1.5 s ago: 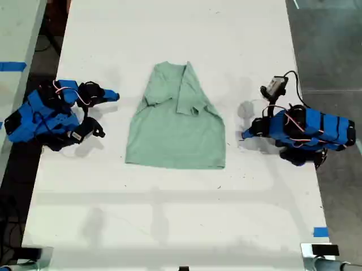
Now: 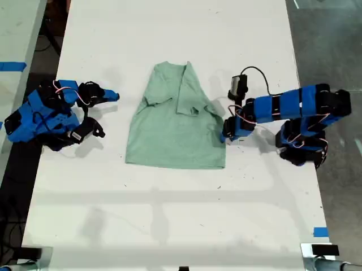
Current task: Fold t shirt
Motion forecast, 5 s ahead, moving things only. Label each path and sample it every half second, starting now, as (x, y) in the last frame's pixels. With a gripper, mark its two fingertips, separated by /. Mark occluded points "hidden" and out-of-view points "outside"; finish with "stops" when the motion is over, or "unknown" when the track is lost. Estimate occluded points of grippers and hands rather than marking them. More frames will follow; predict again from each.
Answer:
robot's right gripper: (229, 139)/(223, 139) (229, 141)/(224, 141) (229, 141)/(227, 141) (216, 130)/(215, 130) (192, 139)/(190, 139) (190, 140)/(182, 142) (212, 132)/(203, 133) (241, 134)/(236, 134) (244, 139)/(243, 139) stops

